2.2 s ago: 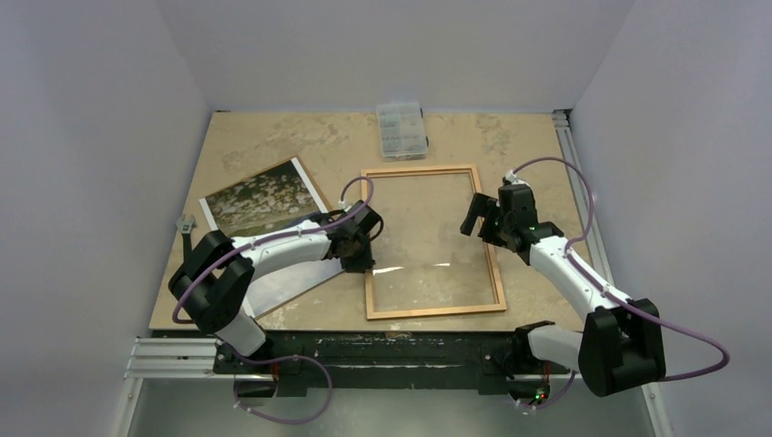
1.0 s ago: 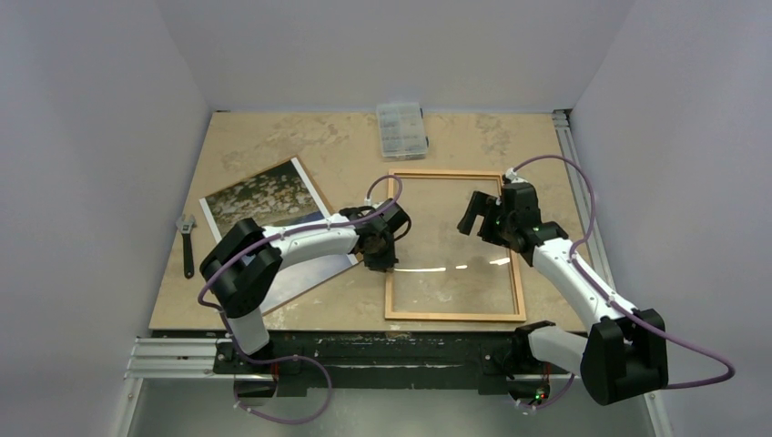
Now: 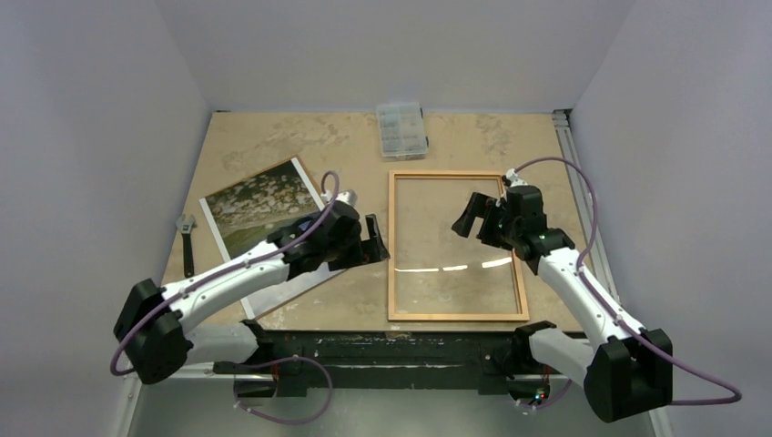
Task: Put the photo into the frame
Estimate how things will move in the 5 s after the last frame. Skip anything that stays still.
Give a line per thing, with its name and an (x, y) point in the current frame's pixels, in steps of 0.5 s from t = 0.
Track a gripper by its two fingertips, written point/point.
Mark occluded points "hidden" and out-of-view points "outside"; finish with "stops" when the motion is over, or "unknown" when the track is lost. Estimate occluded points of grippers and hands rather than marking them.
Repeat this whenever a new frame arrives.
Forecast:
robot's left gripper: (357, 261)/(386, 254) (297, 263)/(326, 250) (277, 262)/(308, 249) (273, 257)/(302, 245) (274, 256)/(303, 245) (272, 257)/(302, 245) (277, 263)/(309, 249) (283, 276)/(317, 262) (266, 302)/(295, 280) (257, 302)/(284, 277) (267, 296)/(293, 273)
robot's right gripper: (454, 226)/(482, 234) (429, 242)/(455, 247) (347, 286)/(373, 276) (331, 306)/(359, 297) (310, 291)/(336, 283) (316, 273)/(344, 269) (333, 243)/(360, 244) (347, 224)/(374, 225) (340, 218)/(366, 215) (340, 220)/(364, 217) (342, 234)/(364, 233)

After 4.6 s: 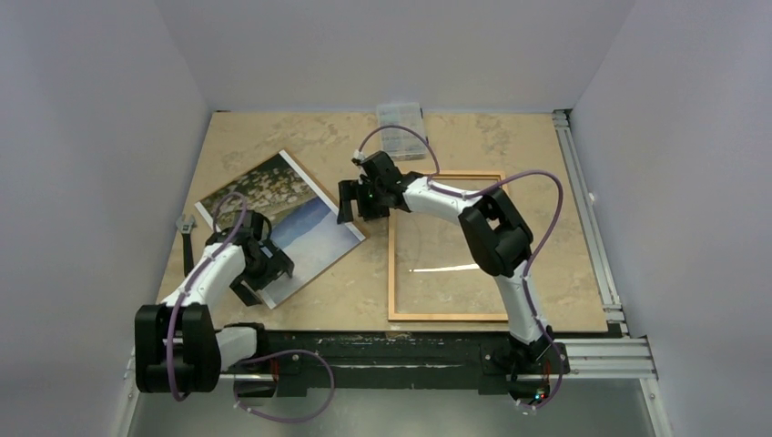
wooden picture frame: (452, 245) (452, 245) (463, 246) stops
landscape photo with white back: (279, 225) (291, 223) (319, 223) stops
brown backing board: (280, 225) (292, 223) (320, 223) stops
robot's left gripper: (262, 301)/(288, 277) (267, 295)/(295, 274) (280, 289)/(309, 272) (267, 291)/(296, 269) (275, 300)/(301, 278) stops
robot's right gripper: (339, 223)/(362, 220) (348, 242)/(370, 241) (366, 258)/(393, 256) (373, 255)/(400, 250) (376, 256)/(396, 252) (375, 259)/(394, 256) (374, 255)/(397, 251) (373, 255)/(393, 251) (372, 259)/(392, 255) (364, 264)/(384, 260) (361, 268)/(381, 265)

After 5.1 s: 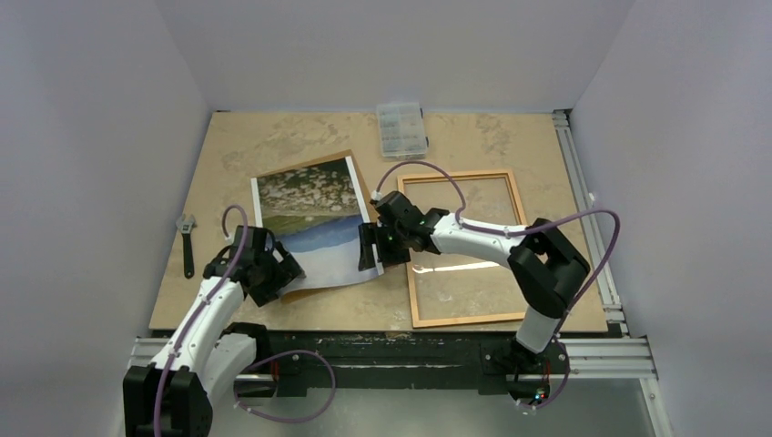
landscape photo with white back: (314, 223) (325, 222) (342, 218) (346, 217) (346, 217) (358, 233) (364, 242) (363, 244) (362, 245) (390, 234) (477, 197)
robot's left gripper: (279, 294)/(302, 275) (295, 293)/(318, 276) (294, 291)/(319, 276) (293, 291)/(318, 275) (293, 291)/(318, 275) (293, 290)/(318, 275) (293, 290)/(318, 275) (293, 289)/(318, 274) (292, 288)/(317, 273) stops
robot's right gripper: (360, 268)/(380, 265) (369, 267)/(388, 265) (403, 271)/(429, 269) (417, 245)/(438, 250) (409, 242)/(415, 244) (421, 254)/(421, 254) (429, 274)/(454, 278) (413, 247)/(431, 250) (412, 248)/(412, 248) (428, 214)/(428, 214) (505, 176)/(505, 176)

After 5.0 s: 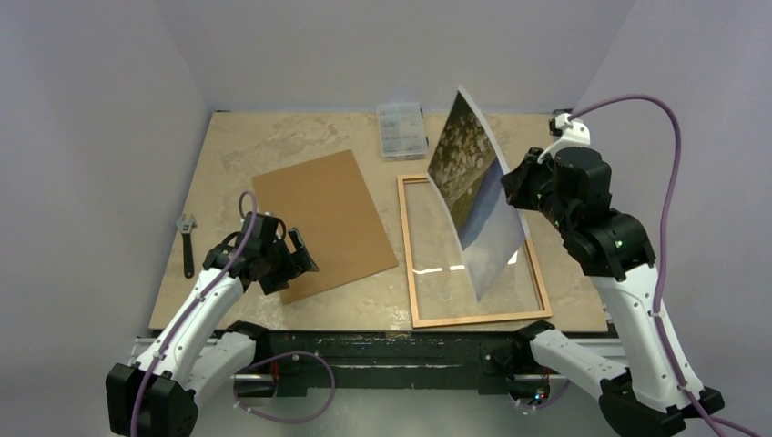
landscape photo with white back: (475, 196) (476, 224) (447, 244) (429, 257) (429, 257) (429, 257) (430, 255) (425, 254) (376, 251) (323, 261) (311, 271)
robot's left gripper: (290, 284)/(316, 269) (293, 283)/(318, 268) (302, 276)/(325, 260) (322, 275)/(341, 259) (359, 278)/(375, 266) (380, 270)/(394, 260) (385, 257)/(393, 251) (383, 259)/(383, 259) (334, 240)/(334, 240) (304, 245)/(304, 245) (298, 248)/(298, 248)
robot's right gripper: (503, 176)/(503, 176) (474, 212)/(474, 212) (399, 250)/(410, 247) (389, 247)/(413, 242) (421, 256)/(442, 264) (419, 268)/(438, 277) (419, 266)/(438, 275) (422, 252)/(444, 259) (426, 250)/(450, 255) (403, 254)/(422, 258) (386, 261)/(400, 264)

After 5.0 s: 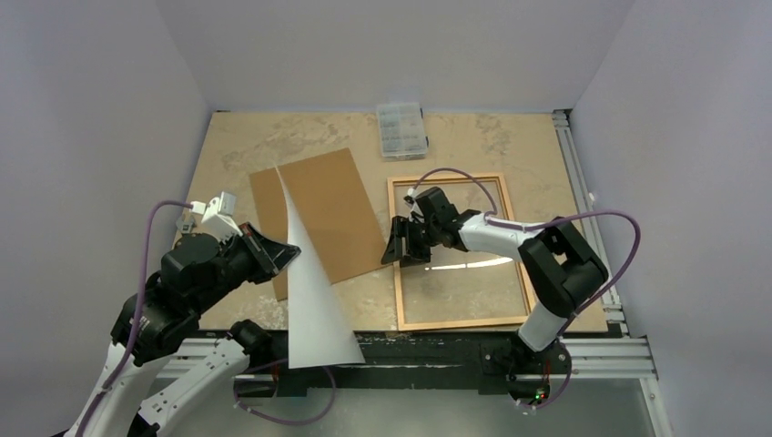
wooden picture frame: (457, 250) (440, 255) stops
landscape photo with white back: (310, 272) (312, 268) (330, 262) (405, 223) (414, 272) (418, 268) (428, 260) (441, 254) (447, 253) stops
robot's left gripper: (298, 248)/(298, 248) (296, 248)/(296, 248) (325, 226)/(325, 226) (393, 184)/(393, 184) (368, 244)/(368, 244) (368, 244)/(368, 244) (378, 236)/(378, 236) (390, 235)/(390, 235) (396, 232)/(396, 232) (402, 234)/(402, 233) (398, 235)/(419, 224)
robot's right gripper: (382, 262)/(397, 265) (363, 266)/(380, 269) (397, 229)/(419, 232) (443, 213)/(469, 212) (436, 230)/(463, 230) (435, 236)/(461, 237) stops

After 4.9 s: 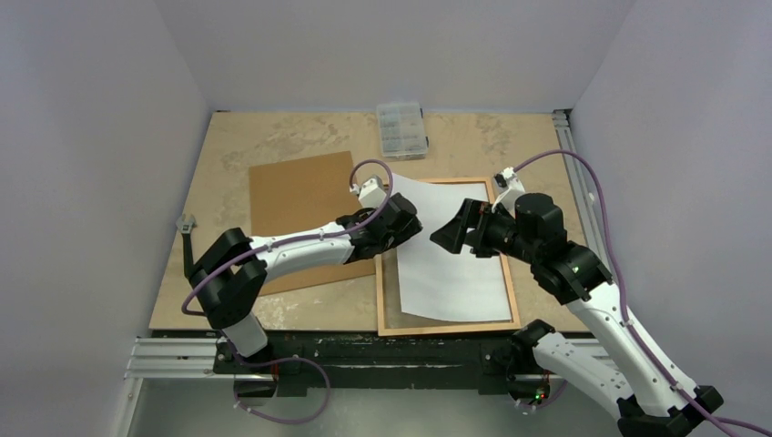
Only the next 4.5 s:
wooden picture frame: (440, 255) (440, 255) (440, 255) (447, 254) (460, 254) (468, 254) stops
landscape photo with white back: (449, 251) (445, 252) (441, 254) (447, 254) (460, 254) (468, 254) stops
robot's left gripper: (400, 232)/(417, 222) (391, 234)/(422, 222) (357, 232)/(391, 221) (375, 248)/(401, 238) (401, 251)/(428, 244) (369, 233)/(395, 222) (296, 253)/(326, 241) (271, 267)/(302, 250) (241, 272)/(263, 244) (242, 281)/(264, 254)
robot's right gripper: (432, 234)/(458, 236) (432, 234)/(458, 236) (432, 235)/(457, 237) (429, 239)/(455, 241) (429, 240)/(454, 242) (431, 250)/(456, 252) (419, 270)/(444, 272) (374, 261)/(402, 259) (354, 252)/(382, 250) (351, 247)/(378, 244)

